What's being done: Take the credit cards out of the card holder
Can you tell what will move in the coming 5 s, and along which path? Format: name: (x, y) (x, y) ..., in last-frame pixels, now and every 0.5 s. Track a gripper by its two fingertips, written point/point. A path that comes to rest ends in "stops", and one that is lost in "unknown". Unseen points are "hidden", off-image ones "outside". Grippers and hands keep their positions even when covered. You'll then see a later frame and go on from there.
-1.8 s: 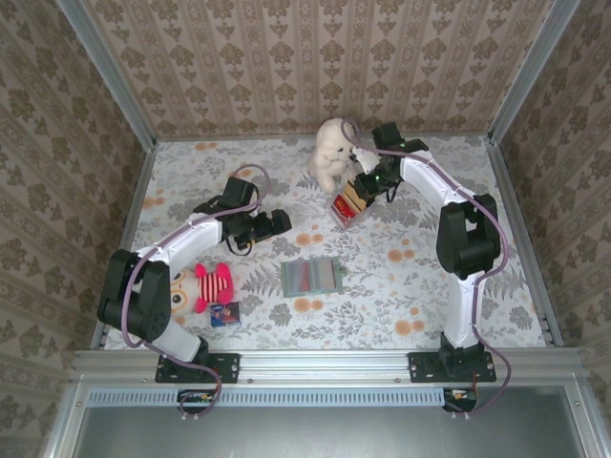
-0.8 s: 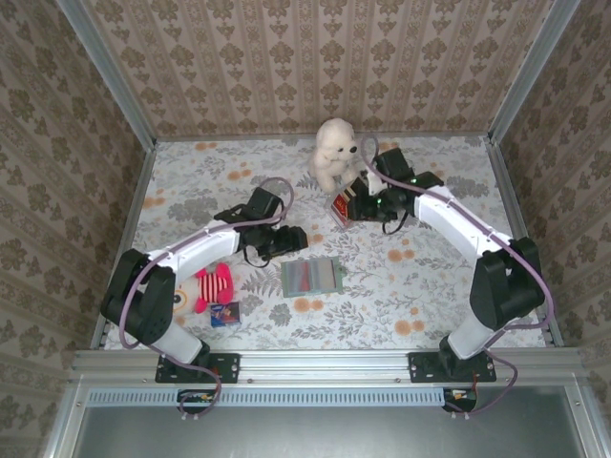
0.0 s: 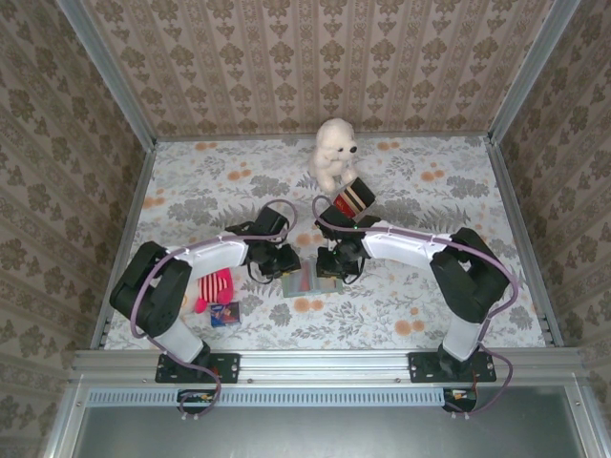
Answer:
robot's left gripper: (291, 271)/(296, 269) (291, 273)/(295, 271) (292, 273)/(296, 271) (294, 272)/(296, 271) (275, 277)/(286, 273) (279, 282)/(285, 280) (283, 282)/(287, 280) (287, 281)/(293, 279) (273, 278)/(285, 272) (273, 275)/(280, 271) (296, 271)/(301, 269)
robot's right gripper: (322, 275)/(328, 276) (327, 274)/(337, 275) (323, 275)/(335, 275) (315, 275)/(327, 277) (314, 273)/(325, 275) (316, 271)/(327, 273) (314, 270)/(325, 272) (310, 265)/(320, 267) (301, 268)/(310, 271) (307, 272)/(316, 273) (327, 264)/(338, 265)

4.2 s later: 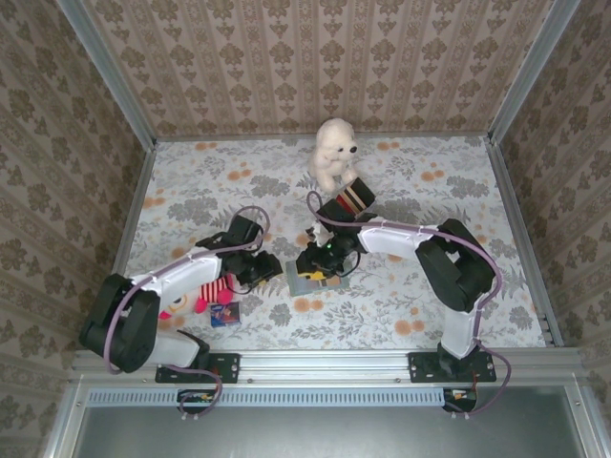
second gold card: (330, 275) (331, 275) (331, 275) (331, 275) (329, 274) (322, 273) (314, 274) (307, 277) stops
robot's left gripper: (267, 279)/(278, 273) (285, 272)/(291, 269) (297, 273)/(301, 271) (296, 274)/(301, 272) (296, 274)/(300, 272) (294, 273)/(299, 271) (272, 271)/(282, 265) (284, 271)/(289, 269) (293, 273)/(293, 273) stops
robot's right gripper: (299, 274)/(308, 276) (314, 265)/(324, 267) (329, 266)/(340, 266) (329, 268)/(340, 268) (325, 268)/(335, 269) (312, 263)/(322, 265) (298, 268)/(309, 271) (310, 264)/(319, 266) (319, 270)/(322, 271) (315, 271)/(318, 271) (315, 273)/(320, 274)

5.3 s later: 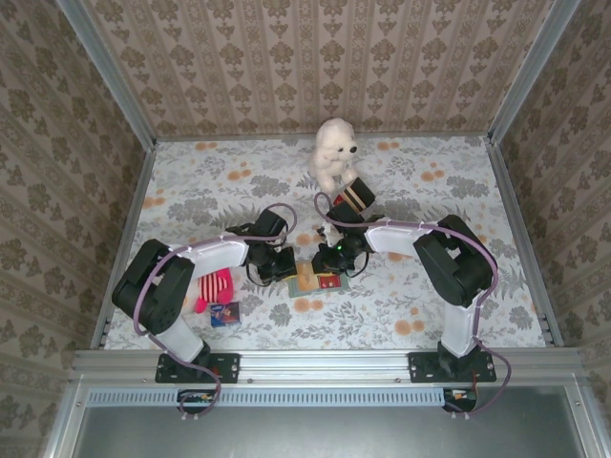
second gold card: (306, 277) (307, 277) (310, 277) (312, 277) (312, 277) (315, 276) (325, 268) (322, 252) (315, 234) (314, 226) (313, 219)
robot's left gripper: (293, 276)/(293, 276) (291, 276)/(291, 276) (290, 274)/(290, 274) (298, 275)/(298, 275) (298, 276)/(298, 276) (297, 276)/(298, 276) (292, 274)/(302, 271) (285, 262)/(305, 249) (305, 234)/(312, 228) (312, 219)/(312, 219) (309, 212)/(310, 212)
robot's right gripper: (314, 274)/(317, 274) (317, 275)/(318, 275) (321, 274)/(322, 274) (318, 274)/(324, 275) (317, 274)/(322, 275) (323, 273)/(323, 273) (333, 265)/(333, 265) (330, 249)/(330, 249) (325, 229)/(325, 229) (325, 224)/(326, 226) (317, 219)/(321, 225)

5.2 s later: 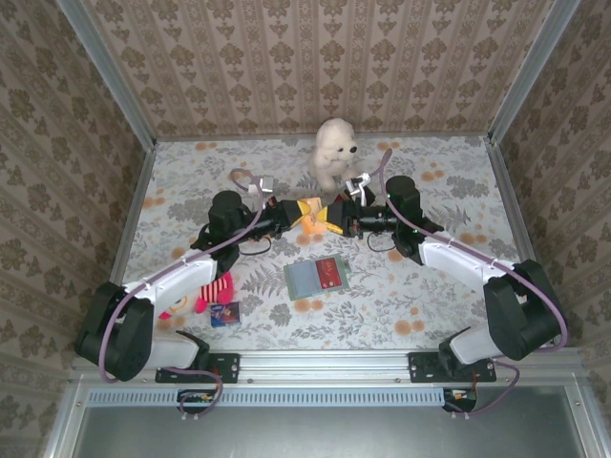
second gold card: (313, 216) (316, 217) (346, 198) (353, 192) (350, 197) (351, 198) (352, 199) (352, 199) (352, 199) hidden (352, 199)
robot's left gripper: (308, 209)/(308, 209) (300, 221)/(308, 210) (269, 237)/(295, 225) (258, 244)/(286, 231) (259, 249)/(287, 236) (260, 251)/(288, 239) (262, 252)/(290, 239) (262, 252)/(290, 240) (279, 261)/(300, 253) (307, 263)/(312, 261) (313, 265)/(316, 264)
robot's right gripper: (317, 217)/(319, 221) (322, 219)/(322, 219) (352, 202)/(352, 202) (357, 191)/(357, 191) (354, 194)/(354, 194) (355, 194)/(355, 194) (354, 198)/(356, 197) (353, 198)/(360, 195) (349, 223)/(362, 223) (327, 257)/(336, 257) (334, 264)/(340, 264)

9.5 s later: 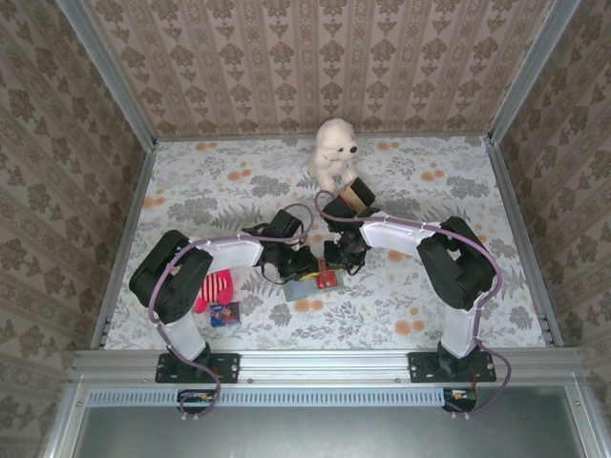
red card: (326, 273) (325, 273) (325, 274) (325, 274) (324, 275) (321, 275) (320, 275) (321, 273) (316, 274) (306, 279) (303, 281)
robot's left gripper: (314, 274)/(317, 273) (314, 275)/(314, 275) (310, 274)/(310, 274) (309, 277)/(314, 275) (311, 277)/(316, 275) (308, 278)/(313, 276) (310, 278)/(313, 277) (311, 274)/(311, 274) (307, 274)/(307, 274) (297, 279)/(297, 279) (293, 282)/(293, 282)
robot's right gripper: (331, 269)/(335, 269) (331, 269)/(335, 269) (331, 269)/(335, 269) (331, 269)/(334, 269) (330, 269)/(332, 270) (327, 270)/(329, 270) (327, 270)/(329, 270) (326, 270)/(329, 270) (324, 270)/(328, 271) (324, 270)/(328, 271) (319, 268)/(323, 269)

